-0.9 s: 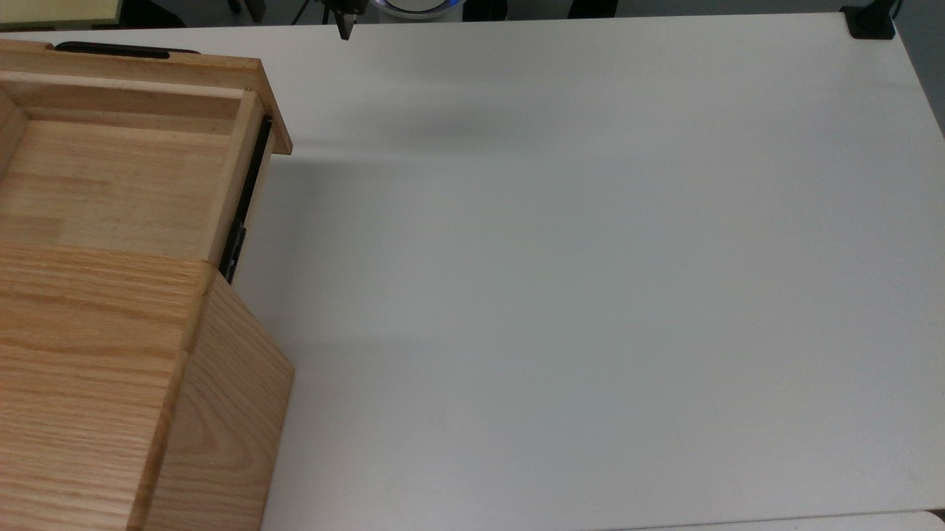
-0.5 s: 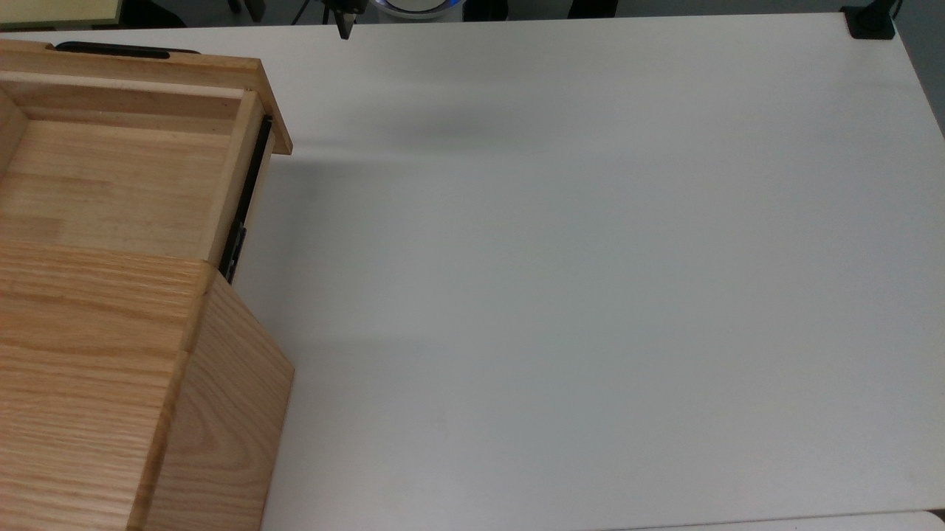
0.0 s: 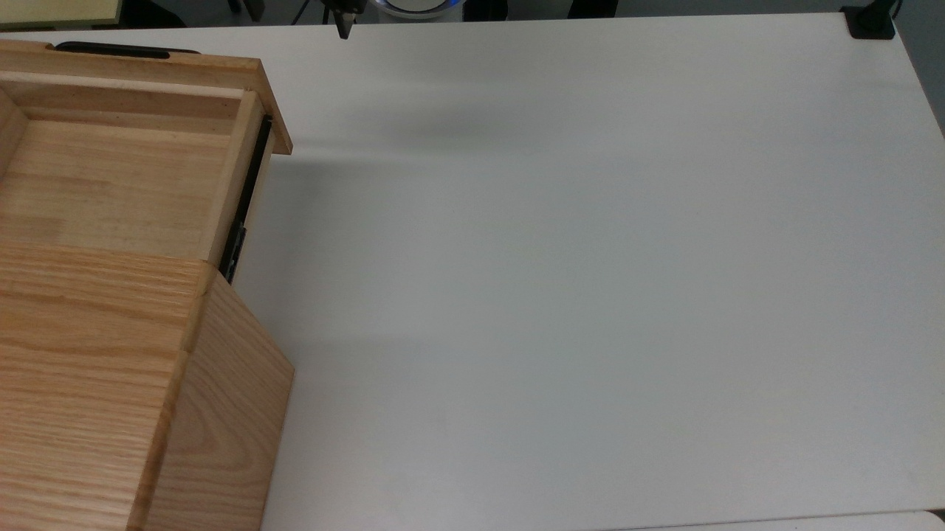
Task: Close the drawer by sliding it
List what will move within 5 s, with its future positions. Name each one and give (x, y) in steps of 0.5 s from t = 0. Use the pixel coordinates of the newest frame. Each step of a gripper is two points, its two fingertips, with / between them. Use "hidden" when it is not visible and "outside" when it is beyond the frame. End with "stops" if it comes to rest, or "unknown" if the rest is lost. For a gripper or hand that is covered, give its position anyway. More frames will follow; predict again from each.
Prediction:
wooden drawer with black handle: (112, 180) (112, 180) (112, 180) (112, 180) (112, 180) (112, 180) (112, 180) (110, 185) (96, 225) (72, 296) (41, 382)
black robot gripper: (257, 21)/(344, 37) (257, 21)/(344, 37) (254, 21)/(336, 38) (259, 24)/(325, 38) (276, 32)/(305, 37) (277, 33)/(284, 35) (242, 34)/(249, 36) (195, 52)/(203, 53) (163, 93)/(172, 94) (132, 155)/(143, 157) (97, 229)/(109, 230)

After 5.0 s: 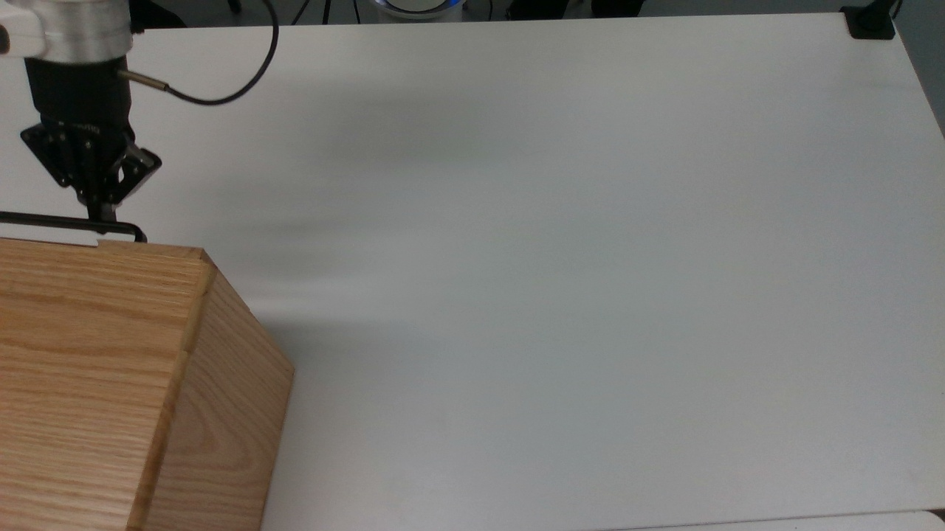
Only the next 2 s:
black robot gripper: (97, 229)/(109, 230) (86, 247)/(98, 248) (132, 213)/(141, 215) (216, 99)/(251, 105) (272, 29)/(356, 32)

